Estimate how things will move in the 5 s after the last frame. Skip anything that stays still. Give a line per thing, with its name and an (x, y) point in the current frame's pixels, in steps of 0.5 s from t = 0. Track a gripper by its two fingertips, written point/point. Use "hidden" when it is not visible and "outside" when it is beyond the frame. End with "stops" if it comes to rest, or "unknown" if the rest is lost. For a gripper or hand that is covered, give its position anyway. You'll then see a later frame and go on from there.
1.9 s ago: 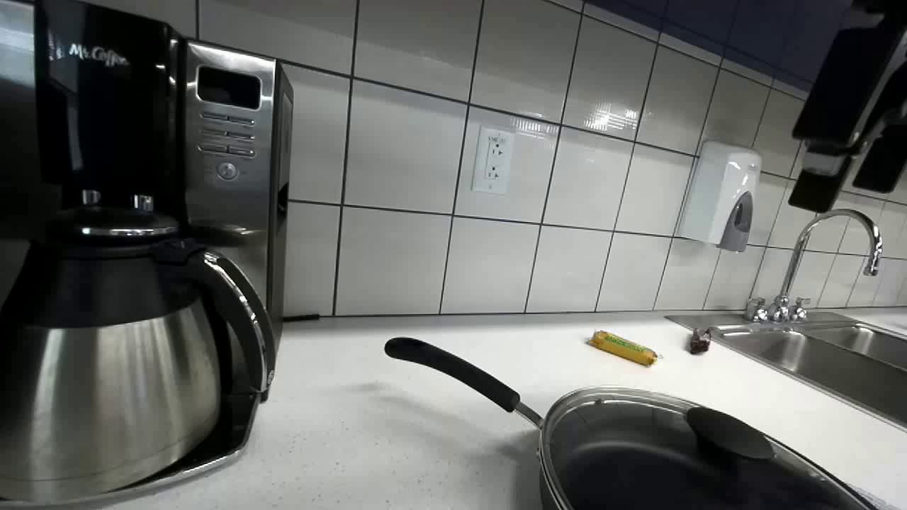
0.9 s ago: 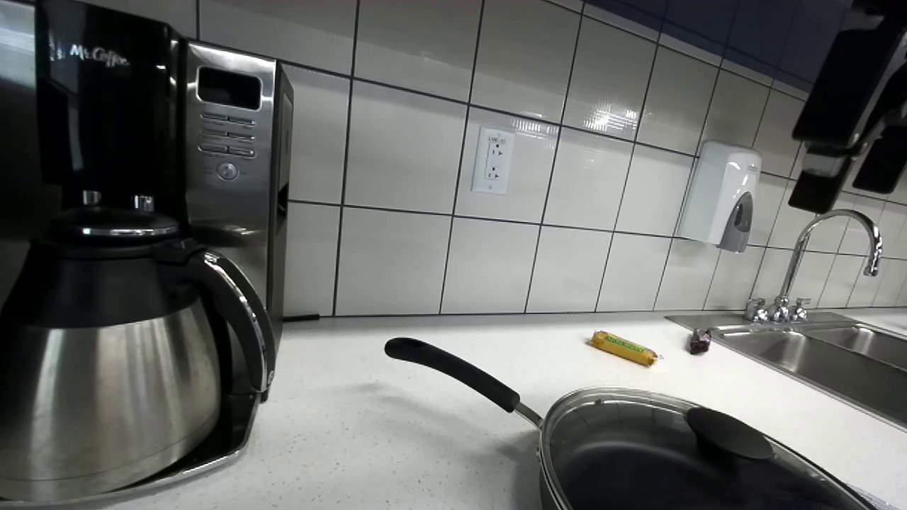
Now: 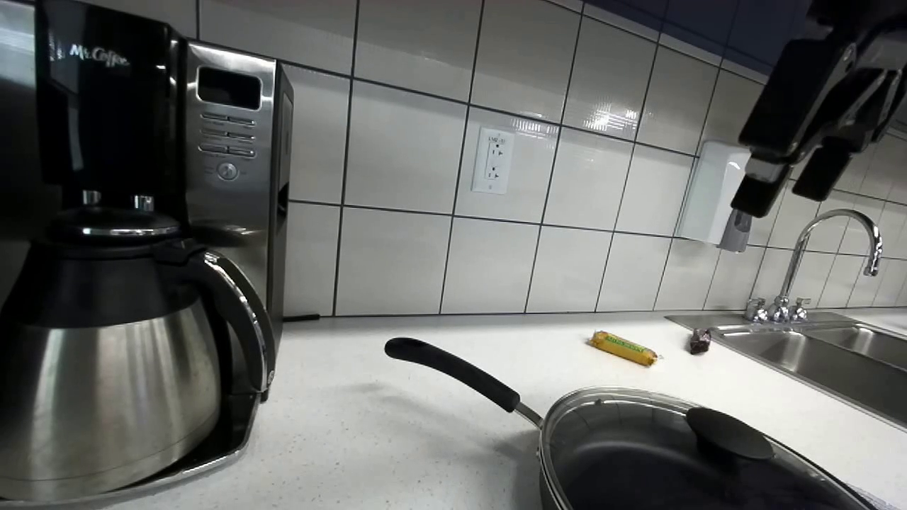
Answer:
gripper: (800, 193)/(750, 210) (764, 258)/(716, 279) (766, 302)/(713, 319) (766, 302)/(713, 318) (766, 302)/(713, 319) (767, 328)/(714, 347) (765, 363)/(713, 385) (771, 389)/(717, 411) (763, 411)/(709, 427) (757, 438)/(706, 457) (746, 419)/(697, 438)

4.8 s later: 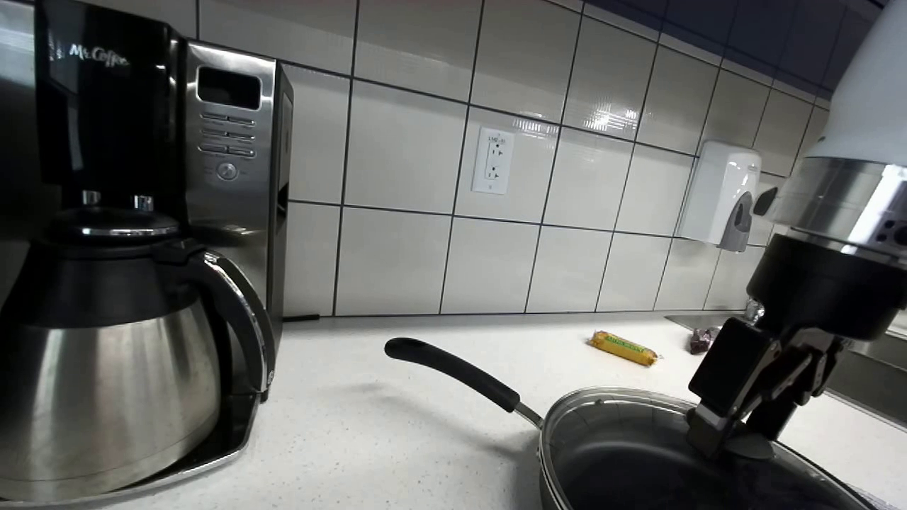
glass pan lid with black knob: (709, 475) (709, 475) (709, 475) (709, 475) (709, 475) (709, 475) (710, 475) (739, 456) (769, 437) (801, 419) (836, 404)
gripper: (751, 427)/(701, 447) (743, 420)/(695, 440) (739, 417)/(694, 440) (741, 415)/(702, 446) (742, 418)/(704, 449) (739, 420)/(703, 451) (729, 430)/(704, 453) (728, 410)/(703, 432) (759, 373)/(732, 386) (821, 355)/(786, 360) (874, 358)/(829, 357)

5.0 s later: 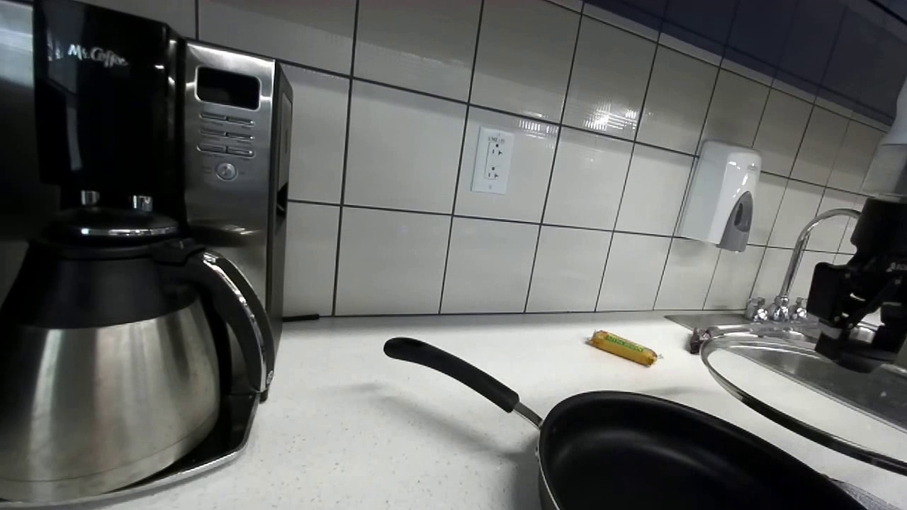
glass pan lid with black knob: (836, 404) (827, 397) (822, 405) (819, 413) (814, 416) (801, 409) (798, 412) stops
gripper: (874, 358)/(829, 357) (864, 358)/(817, 355) (845, 360)/(801, 357) (846, 379)/(802, 376) (840, 382)/(796, 379) (819, 373)/(778, 371) (830, 384)/(780, 382) (838, 379)/(777, 376) (832, 337)/(774, 335) (841, 341)/(788, 342) (849, 374)/(812, 379)

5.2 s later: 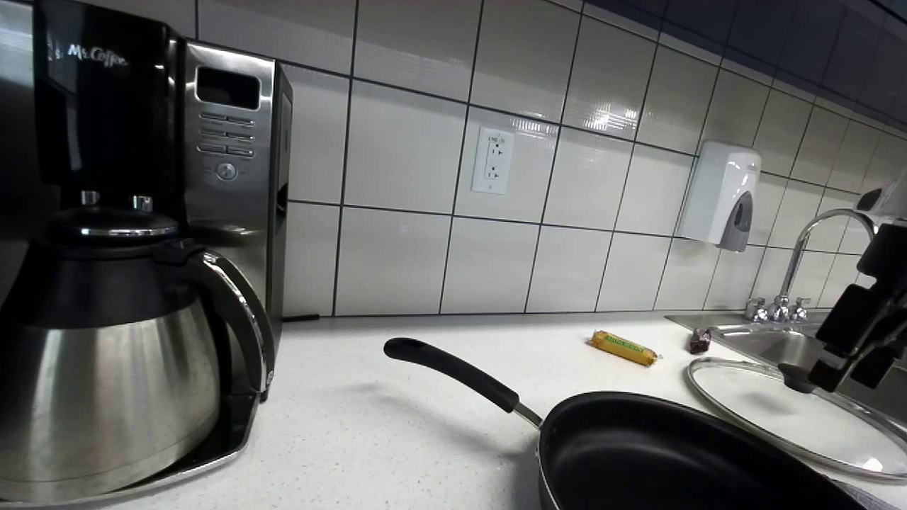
green item in clear plastic wrapper: (882, 507) (882, 507) (882, 507) (882, 507) (882, 507) (882, 507) (882, 507) (882, 507) (882, 507) (882, 507) (875, 489)
gripper: (857, 381)/(823, 388) (858, 381)/(825, 388) (858, 381)/(825, 388) (871, 389)/(842, 401) (894, 403)/(875, 419) (900, 417)/(893, 440) (906, 455)/(906, 485) (896, 484)/outside (883, 499)/outside (878, 505)/outside (864, 498)/outside

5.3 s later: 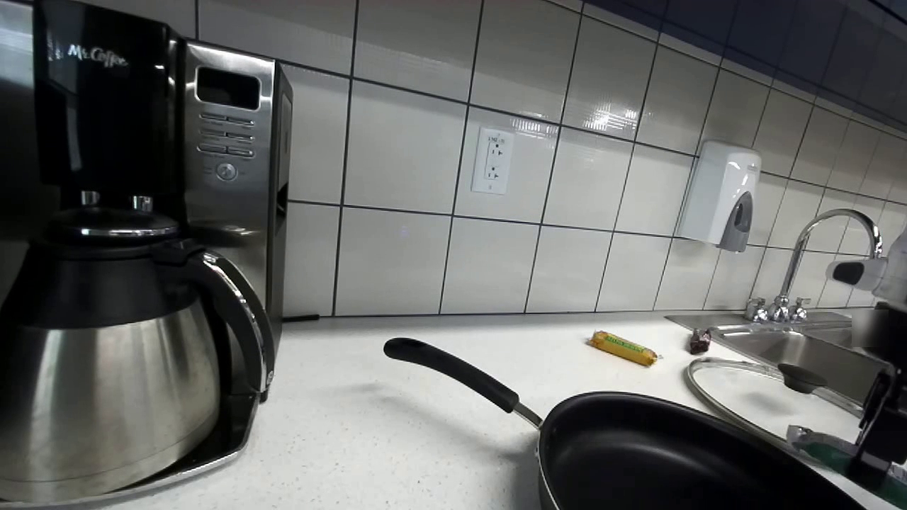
green item in clear plastic wrapper: (869, 472) (860, 419) (830, 409) (791, 439) (746, 464) hidden hidden hidden hidden hidden hidden
gripper: (859, 467)/(861, 482) (852, 414)/(856, 427) (808, 395)/(814, 410) (763, 417)/(774, 437) (730, 454)/(743, 481) (692, 482)/outside outside (669, 468)/outside (679, 387)/(683, 433) (712, 342)/(705, 369) (713, 339)/(706, 366)

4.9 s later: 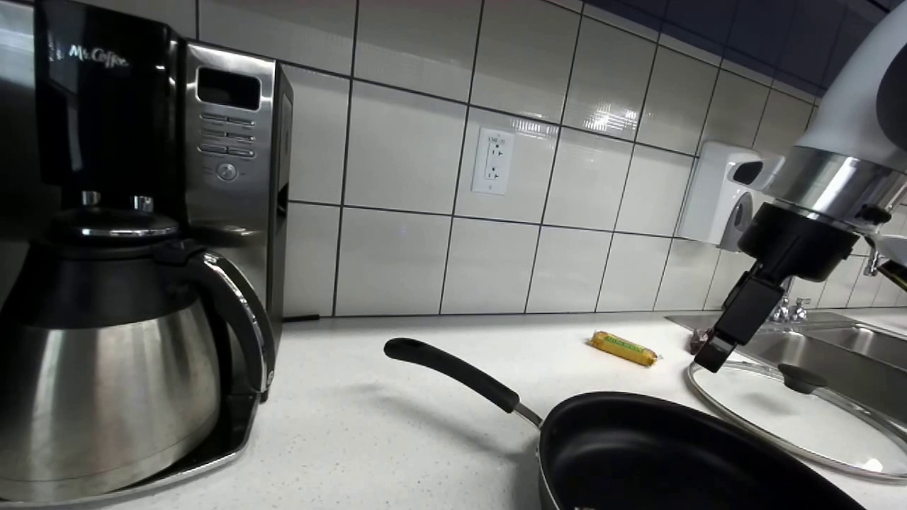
gripper: (713, 339)/(706, 366) (714, 340)/(706, 366) (735, 325)/(727, 346) (731, 322)/(726, 344) (718, 319)/(710, 338) (714, 317)/(705, 336) (714, 317)/(705, 336) (714, 320)/(705, 340) (698, 325)/(689, 345) (682, 330)/(673, 351) (663, 331)/(652, 351)

